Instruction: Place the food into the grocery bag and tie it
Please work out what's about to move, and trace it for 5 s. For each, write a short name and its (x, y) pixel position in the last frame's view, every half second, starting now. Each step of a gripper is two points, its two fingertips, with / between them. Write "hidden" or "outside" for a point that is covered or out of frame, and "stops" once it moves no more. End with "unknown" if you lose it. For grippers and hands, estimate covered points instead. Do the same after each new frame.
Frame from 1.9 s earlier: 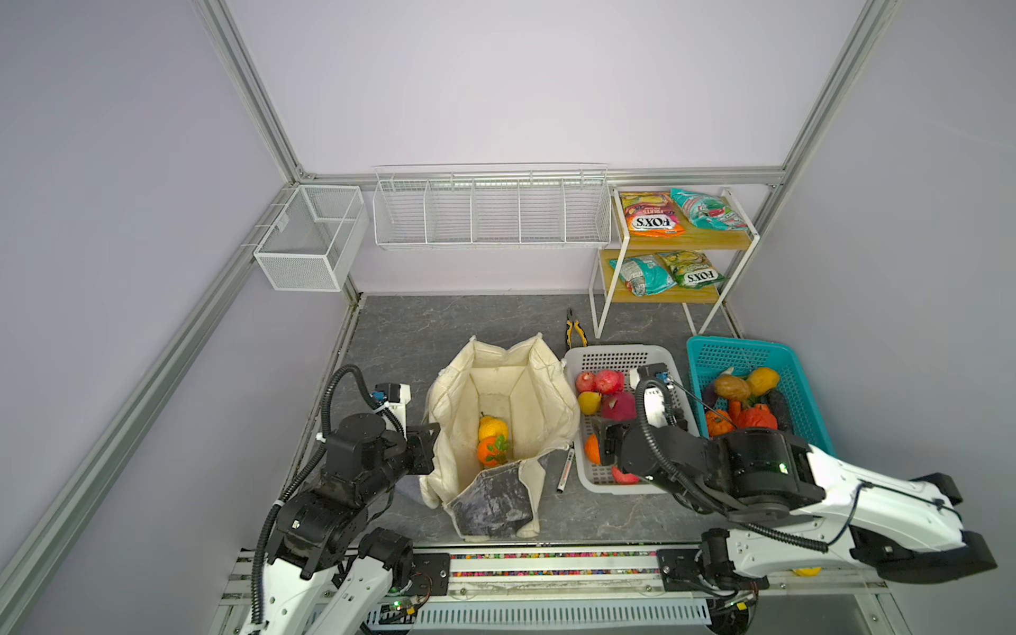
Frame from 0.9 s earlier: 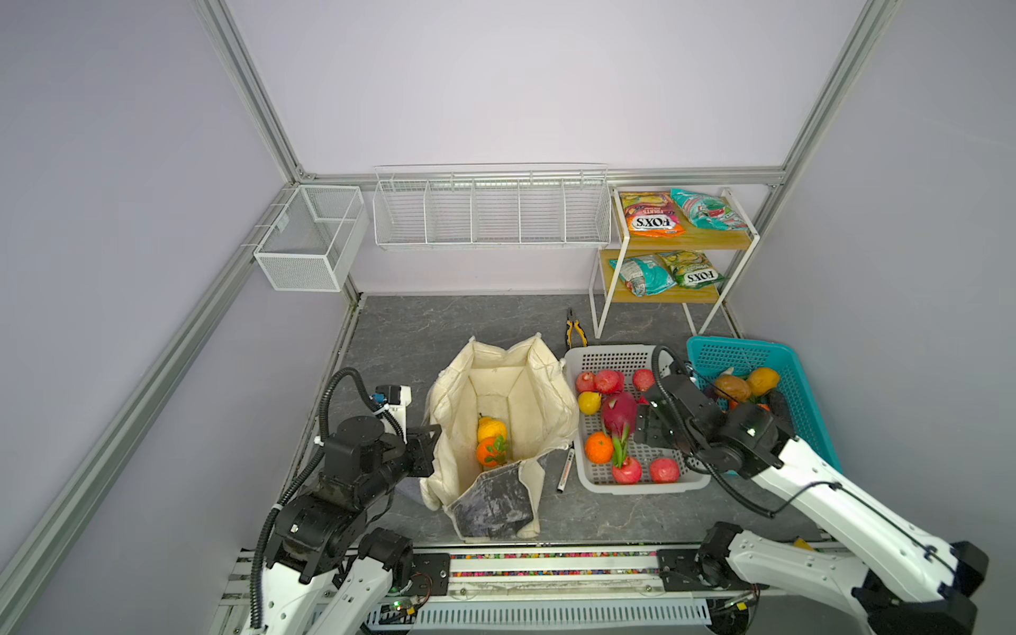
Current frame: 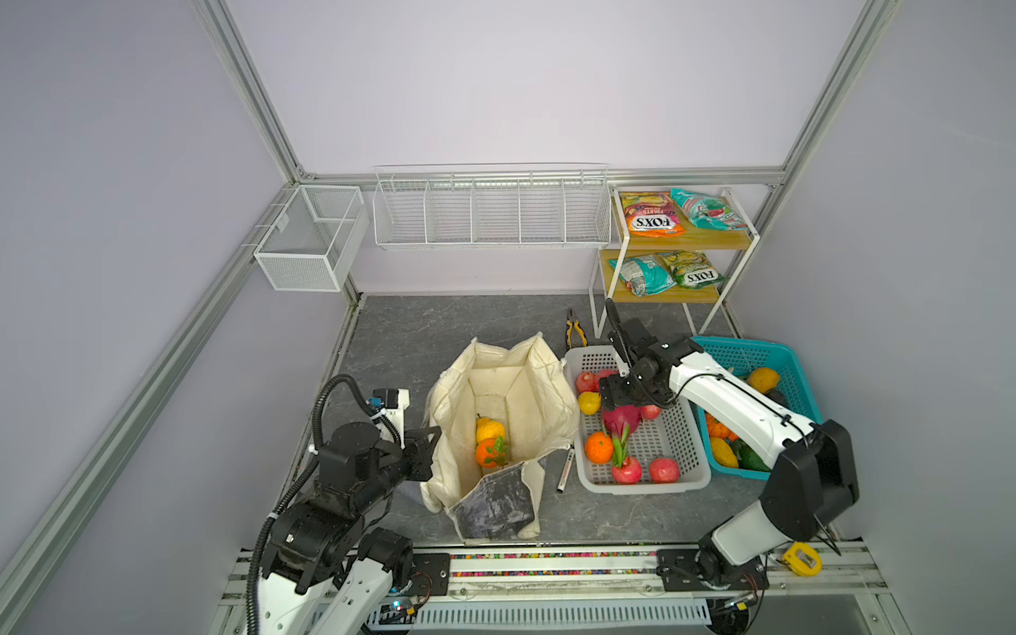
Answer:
pink dragon fruit: (621, 422) (621, 422) (621, 422) (621, 422) (621, 422) (627, 421) (637, 404) (587, 375) (510, 388) (487, 412) (484, 424)
yellow lemon: (589, 403) (589, 403) (589, 403) (589, 403) (589, 403) (590, 407) (597, 414) (600, 422) (605, 425) (605, 425) hidden
red apple: hidden hidden hidden hidden hidden hidden (633, 422) (651, 438) (658, 440) hidden hidden
right gripper: (602, 395)/(621, 410) (601, 397)/(625, 410) (600, 399)/(627, 410) (601, 400)/(628, 410) (602, 400)/(629, 410) (610, 397)/(634, 406) (619, 376)/(639, 390) (571, 354)/(591, 375) (488, 367)/(507, 388) (462, 401)/(482, 422) (461, 414)/(482, 434)

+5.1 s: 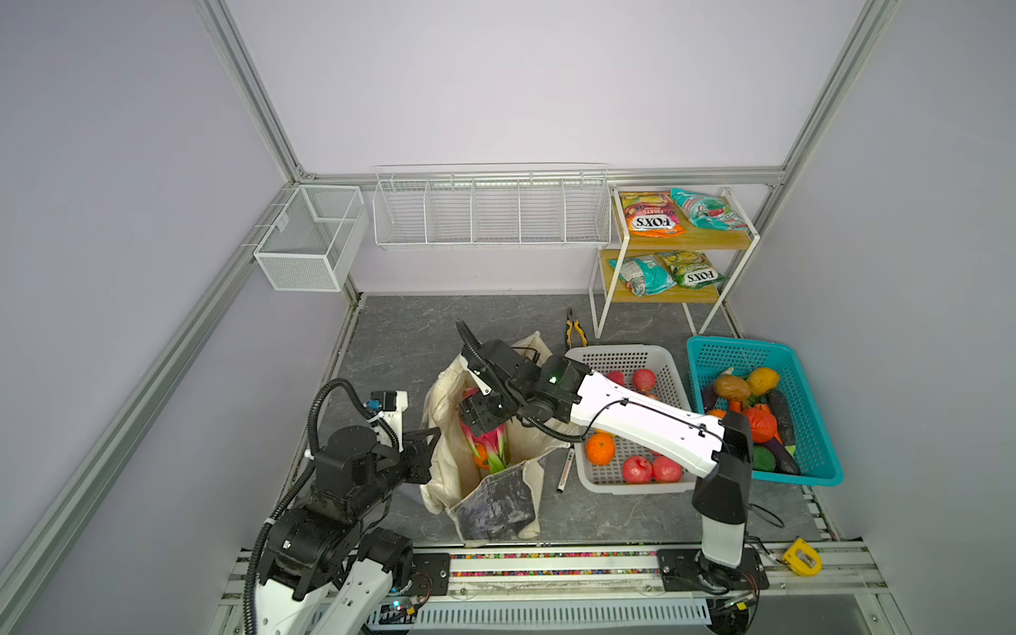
pink dragon fruit: (484, 425) (479, 422) (487, 438) (492, 450) (492, 445) (487, 427) (489, 419) (499, 427) stops
right gripper: (462, 416)/(483, 435) (459, 413)/(479, 432) (467, 428)/(487, 443) (471, 440)/(491, 454) (469, 436)/(490, 451) (464, 420)/(483, 438) (465, 414)/(484, 434) (476, 424)/(496, 443) stops

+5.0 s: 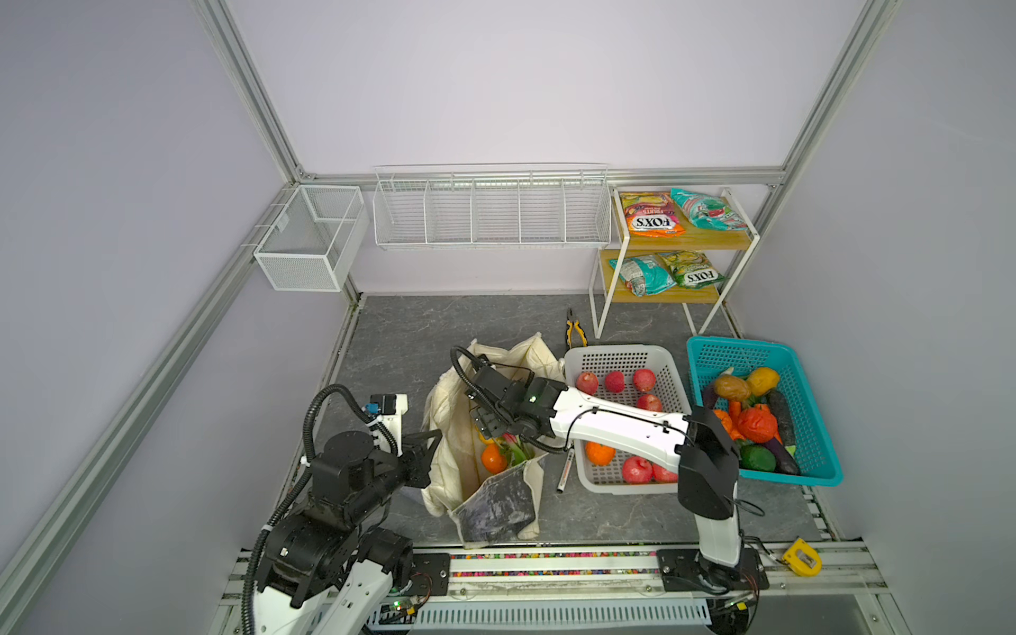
cream canvas grocery bag: (497, 435) (497, 435) (495, 437) (484, 443) (484, 443) (484, 443) (484, 443) (484, 443) (484, 441) (480, 443) (475, 444)
pink dragon fruit: (503, 430) (501, 418) (500, 410) (497, 397) (491, 395) (490, 396) (487, 397) (489, 397) (463, 398) (462, 415) (461, 432)
left gripper: (443, 430)/(443, 435) (443, 430)/(443, 435) (426, 429)/(459, 433) (417, 406)/(457, 418) (444, 408)/(484, 418) (483, 409)/(508, 420) (483, 408)/(506, 418) (481, 406)/(505, 414) (460, 405)/(481, 408) (462, 401)/(482, 401) (464, 397)/(484, 395)
right gripper: (478, 422)/(498, 438) (478, 415)/(498, 435) (478, 408)/(498, 430) (479, 386)/(491, 408) (475, 376)/(484, 398) (475, 377)/(485, 398) (476, 378)/(486, 400) (478, 373)/(484, 402) (489, 379)/(506, 402) (497, 377)/(514, 400) (505, 374)/(522, 398)

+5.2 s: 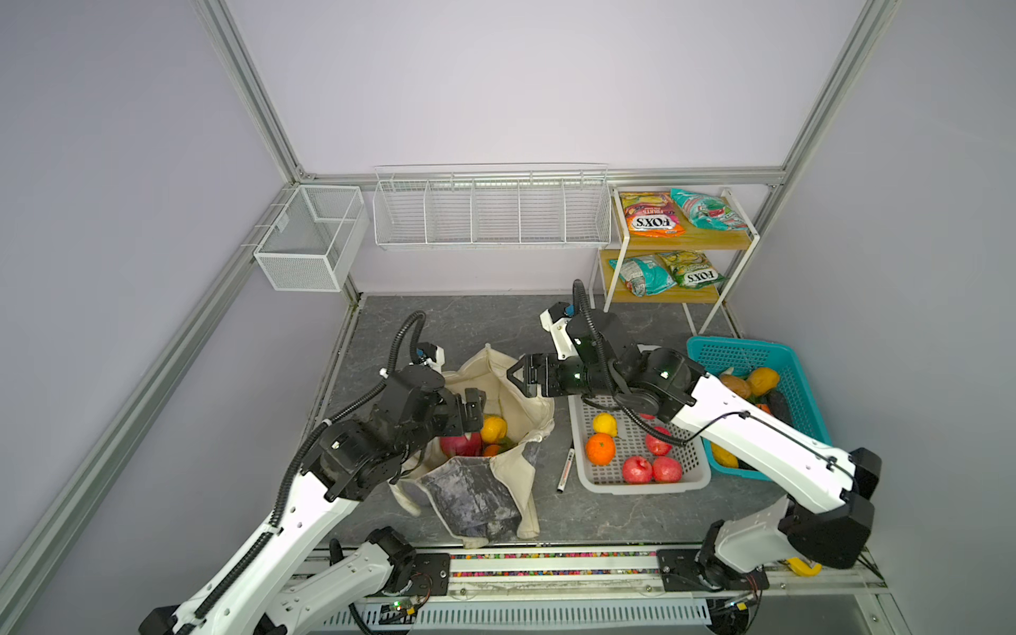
yellow lemon: (605, 425) (605, 425) (605, 425) (605, 425) (605, 425) (605, 425) (605, 425) (607, 424) hidden hidden (494, 438)
left gripper: (465, 395)/(484, 392) (410, 387)/(423, 380) (398, 408)/(408, 407) (400, 409)/(407, 412) (411, 406)/(416, 412) (423, 411)/(426, 418) (429, 415)/(431, 422) stops
right gripper: (508, 373)/(525, 397) (529, 369)/(548, 393) (558, 379)/(577, 405) (584, 379)/(602, 406) (593, 380)/(604, 405) (587, 395)/(594, 416) (585, 414)/(602, 427) (593, 419)/(616, 427) (572, 399)/(588, 413) (536, 379)/(546, 401) (477, 421)/(491, 438)

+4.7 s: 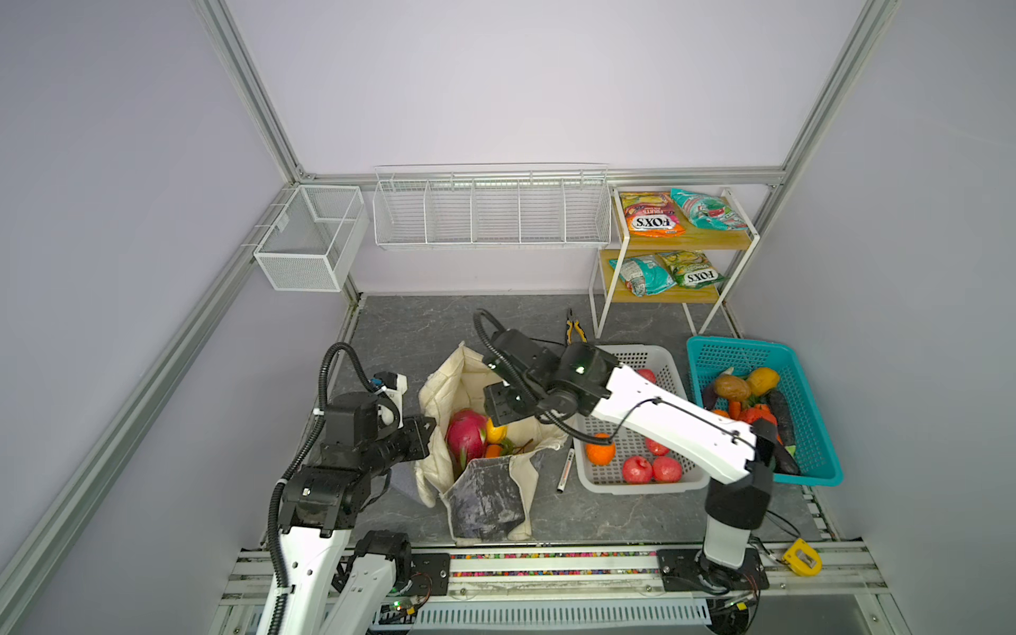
right gripper: (486, 403)/(497, 425) (472, 433)/(487, 446) (465, 432)/(485, 447) (462, 406)/(478, 426) (584, 368)/(593, 394) (691, 383)/(700, 406) (733, 393)/(752, 421) (744, 398)/(770, 428) (743, 402)/(772, 433) (744, 405)/(770, 434) (749, 395)/(769, 422)

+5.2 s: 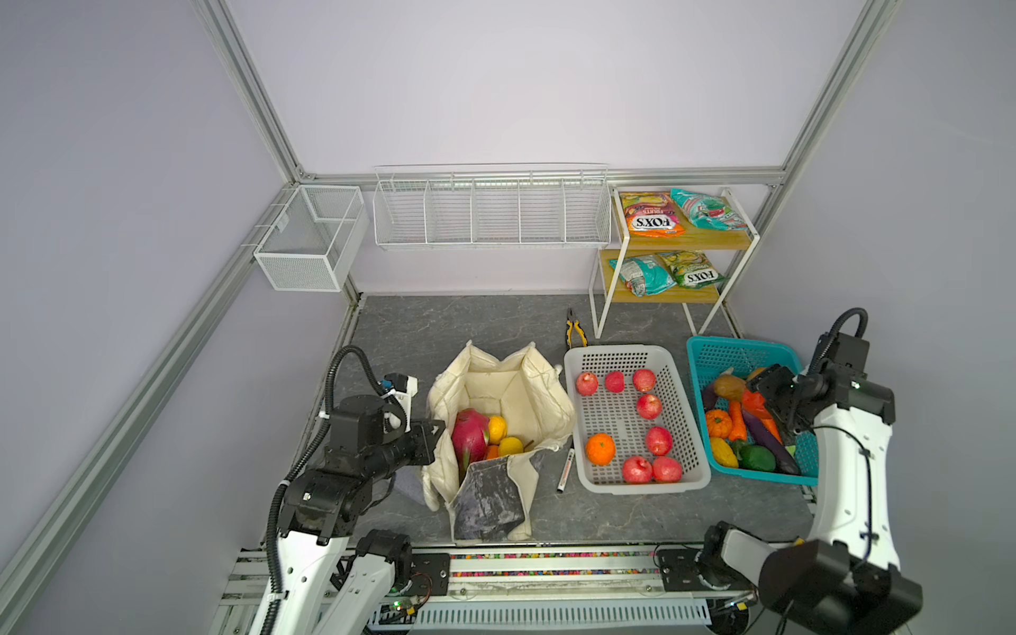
yellow lemon: (510, 446) (510, 446) (510, 446) (511, 448) (511, 448) (502, 452) hidden hidden (492, 457) stops
red bell pepper: (759, 402) (653, 398) (548, 395) (495, 413) (494, 427) (494, 435) (495, 441) (502, 438) (514, 431) stops
right gripper: (752, 387)/(770, 414) (645, 385)/(657, 413) (538, 383)/(544, 411) (476, 402)/(489, 427) (473, 414)/(486, 438) (473, 427)/(489, 446) (470, 433)/(489, 451) (466, 423)/(485, 444) (492, 397)/(504, 425) (580, 382)/(587, 412) (698, 373)/(697, 398)

